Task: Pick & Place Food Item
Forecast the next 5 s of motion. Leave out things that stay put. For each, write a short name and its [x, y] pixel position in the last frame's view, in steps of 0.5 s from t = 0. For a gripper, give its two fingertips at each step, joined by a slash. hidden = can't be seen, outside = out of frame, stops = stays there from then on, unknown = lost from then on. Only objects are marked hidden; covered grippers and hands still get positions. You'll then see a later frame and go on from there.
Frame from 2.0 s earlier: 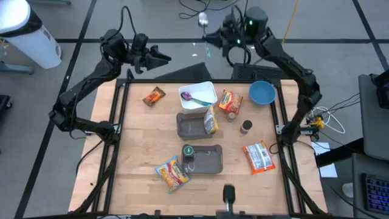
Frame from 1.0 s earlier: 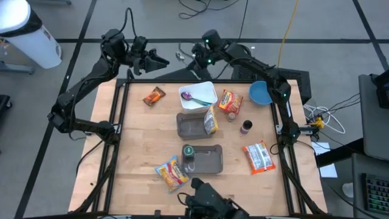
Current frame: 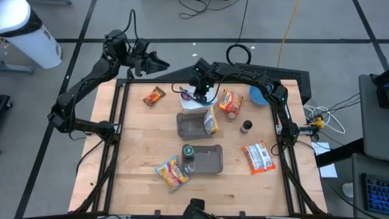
silver spoon with light blue handle: [193, 95] [194, 96] [195, 97] [195, 98] [196, 98] [196, 99] [196, 101] [197, 103] stops
robot's left gripper: [169, 66]/[166, 68] [170, 67]/[167, 69] [171, 68]/[169, 71] [172, 68]/[170, 71] [173, 68]/[171, 71] [174, 69]/[172, 72] [174, 69]/[172, 72] [174, 69]/[172, 72] [168, 68]/[167, 71] [149, 73]/[149, 78] [144, 86]/[143, 91]
robot's right gripper: [193, 96]/[193, 96] [193, 97]/[193, 96] [194, 99]/[194, 99] [195, 100]/[195, 100] [195, 98]/[195, 98] [195, 100]/[195, 99] [195, 100]/[196, 99] [193, 100]/[195, 97] [193, 91]/[195, 87] [188, 74]/[191, 71] [204, 88]/[206, 84]

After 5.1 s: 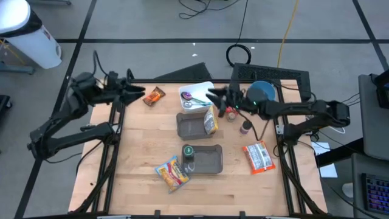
robot's left gripper: [147, 89]/[146, 93] [166, 106]/[165, 110] [177, 106]/[176, 109] [178, 100]/[177, 103] [172, 99]/[173, 102] [170, 99]/[173, 103] [164, 92]/[167, 97] [160, 92]/[162, 97] stops
robot's right gripper: [206, 94]/[208, 90] [208, 101]/[208, 98] [210, 95]/[210, 93] [206, 116]/[206, 114] [210, 125]/[206, 118] [213, 115]/[214, 105] [217, 117]/[219, 107] [224, 113]/[227, 105] [231, 116]/[234, 109] [231, 114]/[234, 108] [232, 109]/[233, 109]

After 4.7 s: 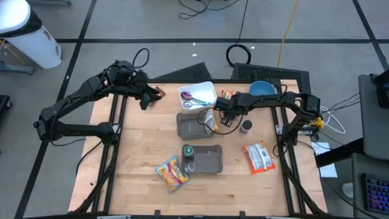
robot's right gripper: [231, 112]/[233, 107] [233, 109]/[233, 109] [236, 101]/[236, 101] [238, 87]/[238, 87] [238, 84]/[238, 84] [229, 95]/[233, 88] [225, 109]/[227, 100] [226, 116]/[228, 108] [229, 120]/[232, 113] [233, 121]/[236, 114] [235, 117]/[236, 115]

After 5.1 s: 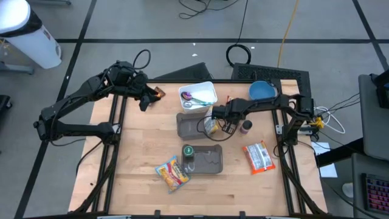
red snack bag: [232, 108] [230, 101] [227, 93] [223, 88] [211, 89] [201, 91] [196, 93] [193, 96] [192, 102] [193, 110] [195, 114]
robot's left gripper: [159, 93]/[161, 98] [159, 93]/[161, 98] [159, 92]/[161, 97] [161, 89]/[163, 94] [166, 88]/[167, 94] [171, 89]/[173, 95] [174, 86]/[174, 93] [176, 86]/[175, 94] [183, 84]/[182, 93] [184, 86]/[183, 95] [165, 76]/[166, 84]
robot's right gripper: [236, 116]/[236, 116] [238, 107]/[238, 107] [243, 94]/[243, 94] [229, 81]/[229, 81] [212, 82]/[212, 82] [207, 83]/[207, 83] [200, 88]/[200, 88] [193, 96]/[193, 96] [193, 101]/[193, 101] [193, 102]/[193, 102] [195, 109]/[195, 109]

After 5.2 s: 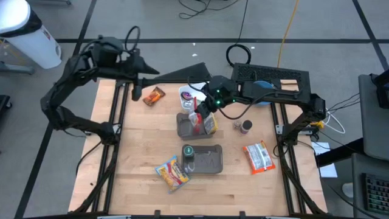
red snack bag: [195, 116] [198, 118] [200, 119] [202, 120] stops
robot's right gripper: [195, 111]/[195, 111] [197, 115]/[197, 115] [199, 118]/[199, 118] [202, 120]/[202, 120] [205, 119]/[205, 119] [206, 120]/[206, 120] [207, 119]/[207, 119] [207, 119]/[207, 119] [207, 118]/[208, 118] [207, 118]/[208, 118] [207, 112]/[209, 111]

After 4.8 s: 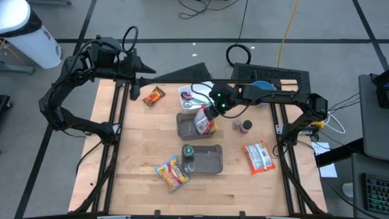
robot's left gripper: [156, 72]/[157, 81] [147, 69]/[150, 77] [137, 79]/[139, 85] [156, 87]/[158, 91] [163, 86]/[165, 90] [160, 89]/[162, 93] [149, 90]/[153, 95] [154, 84]/[158, 89] [158, 67]/[160, 72] [159, 74]/[162, 77] [154, 80]/[158, 82]
robot's right gripper: [207, 116]/[208, 115] [211, 96]/[212, 96] [217, 90]/[218, 89] [223, 89]/[222, 88] [224, 90]/[222, 89] [224, 88]/[223, 87] [222, 89]/[223, 87] [223, 88]/[223, 87] [221, 92]/[220, 91] [224, 90]/[221, 89] [226, 85]/[224, 84]

